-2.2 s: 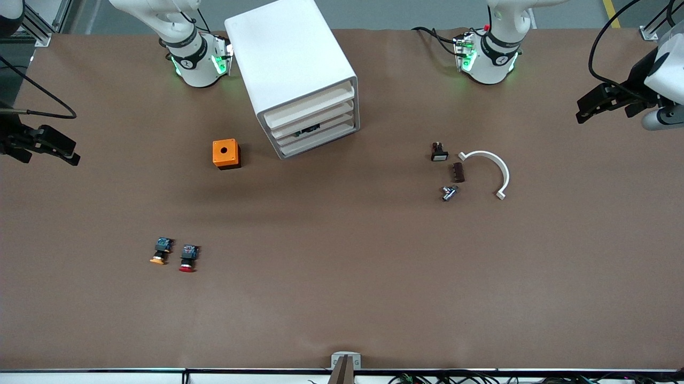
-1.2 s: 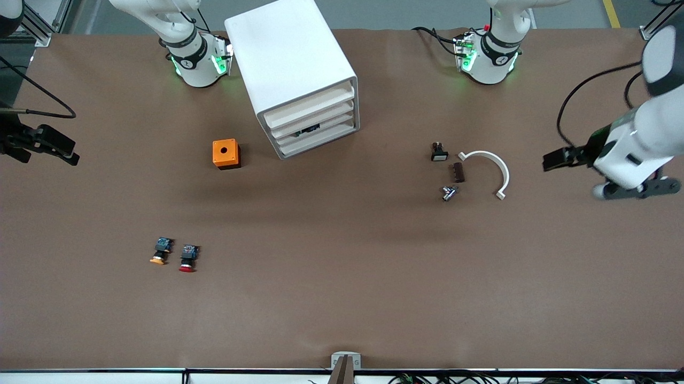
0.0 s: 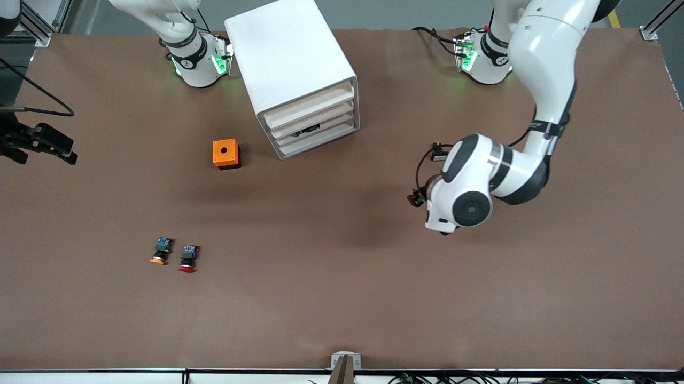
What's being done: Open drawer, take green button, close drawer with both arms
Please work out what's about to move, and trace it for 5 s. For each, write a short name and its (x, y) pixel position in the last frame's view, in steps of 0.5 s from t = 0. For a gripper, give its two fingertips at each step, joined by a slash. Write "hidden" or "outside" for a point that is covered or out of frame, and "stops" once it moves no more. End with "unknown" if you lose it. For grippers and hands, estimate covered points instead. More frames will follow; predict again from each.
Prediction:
white drawer: (302, 106) (302, 106) (302, 106) (302, 106) (302, 106) (302, 106) (304, 109) (312, 125) (325, 149) stops
green button: (308, 133) (308, 133) (308, 133) (308, 133) (308, 133) (308, 133) (309, 138) (318, 156) (333, 181) stops
robot's left gripper: (414, 191)/(439, 173) (373, 171)/(388, 147) (352, 158)/(356, 134) (341, 145)/(338, 129) (332, 134)/(328, 121) (330, 127)/(327, 121) (328, 126)/(327, 123) (345, 161)/(344, 158) (356, 179)/(355, 175) (374, 204)/(370, 183) (423, 224)/(417, 194)
robot's right gripper: (28, 160)/(73, 160) (27, 160)/(72, 160) (27, 160)/(72, 160) (27, 160)/(72, 160) (27, 160)/(72, 160) (26, 160)/(72, 160) (37, 160)/(82, 162) (95, 162)/(135, 170) (175, 167)/(206, 184) (247, 174)/(270, 196) (302, 170)/(320, 193)

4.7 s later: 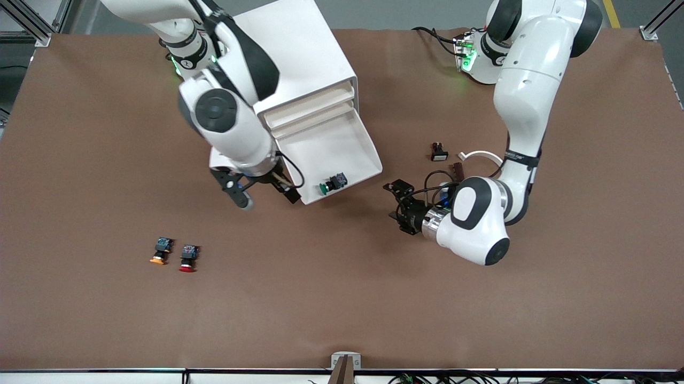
white drawer: (327, 151) (327, 152) (328, 152) (328, 152) (328, 153) (328, 154) (328, 154) (328, 154) (328, 153) (318, 134) (313, 124)
green button: (333, 183) (334, 184) (334, 185) (335, 186) (337, 187) (315, 203) (271, 230) (224, 252) (217, 259) stops
robot's left gripper: (388, 212)/(383, 186) (441, 230)/(436, 199) (480, 234)/(484, 200) (479, 230)/(491, 197) (474, 227)/(492, 198) (444, 228)/(464, 201) (398, 231)/(423, 214) (363, 219)/(390, 209) (338, 198)/(365, 190) (321, 180)/(348, 173) (307, 157)/(333, 150)
robot's right gripper: (270, 173)/(291, 197) (310, 169)/(327, 192) (325, 174)/(340, 196) (330, 175)/(343, 194) (335, 179)/(341, 189) (320, 188)/(329, 197) (266, 225)/(278, 230) (216, 245)/(230, 247) (209, 254)/(222, 255) (210, 255)/(225, 256) (186, 263)/(216, 266)

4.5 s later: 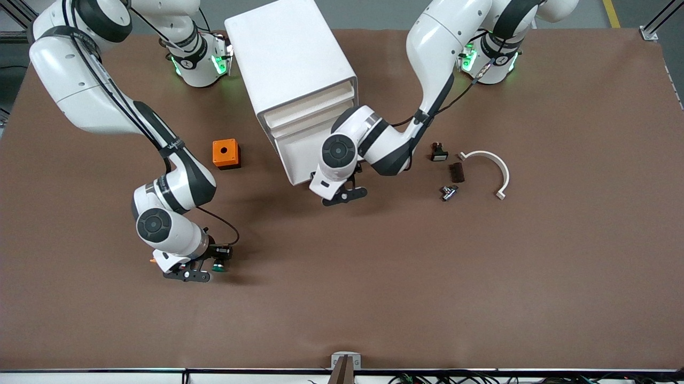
white drawer: (317, 133) (313, 124) (308, 115) (303, 106) stops
robot's left gripper: (321, 180)/(348, 173) (307, 157)/(333, 150) (302, 146)/(328, 138) (306, 155)/(331, 145) (379, 215)/(403, 194) (473, 226)/(503, 206) (568, 200)/(608, 187) (591, 168)/(635, 157) (579, 140)/(623, 131) (578, 138)/(623, 129) (577, 135)/(622, 126)
robot's right gripper: (209, 255)/(225, 256) (185, 263)/(215, 266) (129, 246)/(164, 247) (85, 203)/(126, 205) (41, 167)/(85, 172) (29, 154)/(74, 160) (17, 153)/(63, 159) (9, 147)/(56, 154) stops

